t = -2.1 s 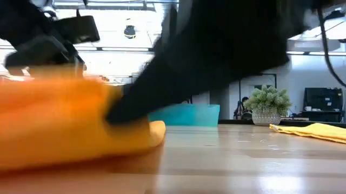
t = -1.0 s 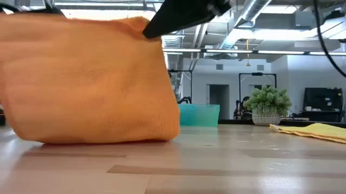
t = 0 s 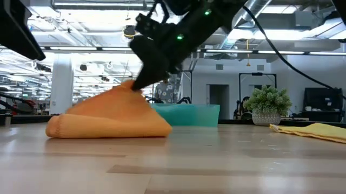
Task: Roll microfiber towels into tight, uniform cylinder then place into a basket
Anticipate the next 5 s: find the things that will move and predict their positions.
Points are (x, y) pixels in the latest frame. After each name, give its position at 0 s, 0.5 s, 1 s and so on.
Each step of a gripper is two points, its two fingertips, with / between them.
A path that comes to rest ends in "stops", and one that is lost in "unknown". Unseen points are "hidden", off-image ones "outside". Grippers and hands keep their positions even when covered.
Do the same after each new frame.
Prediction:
orange microfiber towel: (110, 116) (108, 119) (108, 122) (107, 125) (107, 125) (109, 125) (109, 125) (110, 125) (108, 126) (97, 128) (86, 128)
robot's left gripper: (43, 59)/(37, 59) (49, 62)/(44, 62) (56, 58)/(52, 58) (72, 75)/(76, 78) (88, 101)/(88, 107) (89, 108)/(87, 113) (88, 110)/(84, 115) (83, 131)/(74, 140) (82, 132)/(71, 142) (60, 119)/(38, 125) (30, 91)/outside
robot's right gripper: (134, 88)/(134, 88) (128, 96)/(133, 95) (139, 79)/(146, 77) (182, 91)/(180, 86) (165, 106)/(163, 100) (155, 130)/(154, 124) (151, 129)/(151, 124) (152, 131)/(152, 128) (149, 151)/(150, 148) (145, 139)/(145, 139) (134, 129)/(135, 130)

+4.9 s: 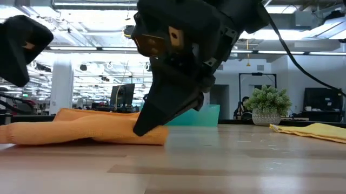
orange microfiber towel: (85, 128) (86, 128) (89, 128) (85, 119) (74, 110) (61, 106) (48, 102) (39, 112) (36, 122) (31, 110) (22, 94)
robot's left gripper: (27, 85)/outside (52, 132)/(21, 146) (48, 139)/(26, 148) outside outside outside outside outside outside outside outside
robot's right gripper: (136, 131)/(136, 131) (136, 131)/(137, 131) (136, 130)/(136, 130) (132, 109)/(132, 110) (113, 80)/(114, 82) (109, 87)/(110, 88) (85, 56)/(86, 57) (62, 67)/(63, 68) (69, 115)/(70, 116) (59, 83)/(60, 84) outside

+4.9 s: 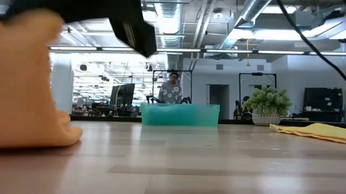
orange microfiber towel: (22, 89) (25, 114) (27, 125) (31, 126) (31, 126) (30, 126) (30, 125) (30, 125) (30, 125) (30, 128) (29, 132)
robot's right gripper: (9, 21)/(12, 23) (48, 87)/(49, 88) (56, 113)/(62, 116) (66, 120)/(83, 126) (65, 119)/(79, 124) (61, 116)/(76, 122) (62, 100)/(76, 106) (22, 49)/(33, 54) outside/(14, 40) (8, 114)/(20, 97) (22, 138)/(39, 123)

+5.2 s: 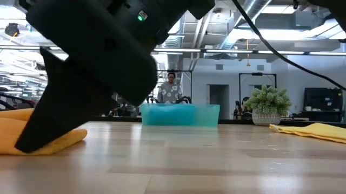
orange microfiber towel: (28, 134) (28, 131) (25, 128) (24, 106) (29, 108) (34, 113) (40, 118) (43, 120) (45, 121) stops
robot's left gripper: outside outside outside outside outside outside outside outside (30, 99)/(24, 99) (13, 115)/(3, 116) (21, 108)/(13, 108)
robot's right gripper: (23, 144)/(39, 129) (28, 170)/(38, 162) (4, 135)/(8, 136) (1, 83)/(5, 86) (47, 88)/(49, 91) (59, 91)/(62, 94) (70, 106)/(72, 109) (75, 110)/(77, 112) (74, 111)/(77, 113) (83, 117)/(85, 119) (71, 111)/(74, 113)

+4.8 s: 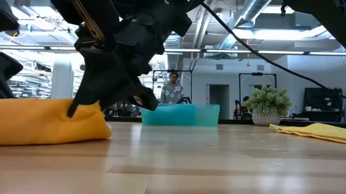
orange microfiber towel: (45, 122) (49, 117) (53, 114) (56, 113) (59, 112) (60, 114) (61, 118) (62, 125) (64, 124) (66, 121) (67, 119)
robot's left gripper: (14, 108)/(5, 107) (29, 115)/(23, 115) (23, 137)/(15, 138) (20, 131)/(9, 133) (1, 114)/outside outside (50, 92)/(45, 95) (38, 121)/(34, 124) (30, 131)/(24, 134) stops
robot's right gripper: (73, 112)/(75, 114) (76, 95)/(78, 97) (86, 97)/(88, 99) (104, 115)/(106, 116) (108, 125)/(110, 126) (109, 126)/(111, 127) (109, 126)/(111, 127) (107, 127)/(110, 128) (104, 120)/(108, 122) (104, 96)/(108, 99) (98, 92)/(112, 104)

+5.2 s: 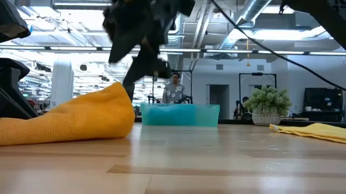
orange microfiber towel: (67, 119) (67, 119) (67, 119) (67, 121) (63, 129) (61, 127) (61, 124) (77, 119) (104, 111) (130, 104) (151, 86)
robot's left gripper: (29, 132)/(23, 136) (29, 133)/(23, 137) (28, 134)/(23, 137) (29, 134)/(23, 137) (28, 134)/(23, 138) (28, 132)/(22, 135) (8, 101)/(0, 102) (15, 73)/(9, 73) (16, 74)/(11, 74) (27, 74)/(24, 75) (42, 72)/(41, 73)
robot's right gripper: (111, 60)/(125, 84) (109, 30)/(105, 48) (78, 32)/(75, 41) (105, 93)/(97, 89) (106, 139)/(102, 128) (101, 149)/(101, 144) (96, 147)/(97, 145) (121, 142)/(120, 141) (146, 123)/(145, 122) (154, 99)/(154, 99) (165, 81)/(165, 80)

